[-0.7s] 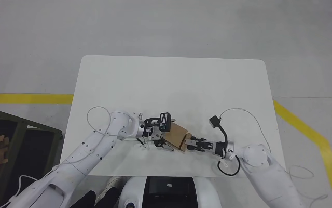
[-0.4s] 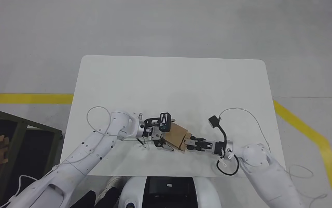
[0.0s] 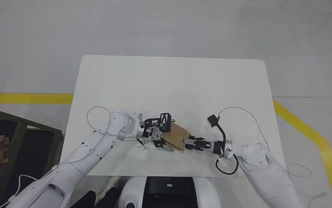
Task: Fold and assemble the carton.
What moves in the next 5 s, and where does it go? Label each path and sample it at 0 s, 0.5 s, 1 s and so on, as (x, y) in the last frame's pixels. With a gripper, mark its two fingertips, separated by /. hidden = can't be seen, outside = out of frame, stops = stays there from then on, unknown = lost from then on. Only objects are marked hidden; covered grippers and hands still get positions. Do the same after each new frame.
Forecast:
brown cardboard carton: (176, 136) (175, 135) (175, 135) (175, 135) (175, 134) (175, 134) (175, 134) (175, 134) (177, 130) (181, 119) (181, 117)
robot's left gripper: (174, 121)/(172, 152) (174, 121)/(172, 152) (173, 121)/(172, 151) (174, 120)/(172, 151) (173, 120)/(172, 150) (158, 105)/(160, 137) (111, 67)/(128, 96) (92, 56)/(114, 82) stops
robot's right gripper: (183, 141)/(185, 141) (182, 138)/(184, 139) (186, 142)/(186, 142) (180, 148)/(180, 148) (181, 143)/(181, 143) (191, 142)/(193, 140) (184, 159)/(185, 148) (164, 177)/(169, 163) (164, 158)/(174, 150) (176, 138)/(188, 127) (185, 137)/(203, 112)

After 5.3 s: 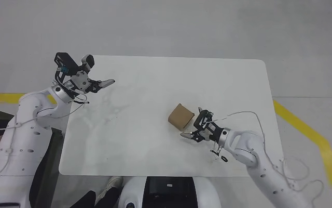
brown cardboard carton: (181, 117) (180, 117) (178, 116) (175, 111) (183, 104) (194, 100) (202, 99) (209, 99) (222, 104) (231, 110) (226, 115)
robot's right gripper: (181, 137)/(196, 111) (176, 133)/(192, 109) (176, 128)/(187, 110) (174, 124)/(185, 106) (189, 117)/(190, 101) (243, 86)/(212, 81) (261, 83)/(221, 76) (223, 104)/(215, 95) (230, 108)/(240, 102) (228, 116)/(244, 108) (221, 124)/(237, 115)

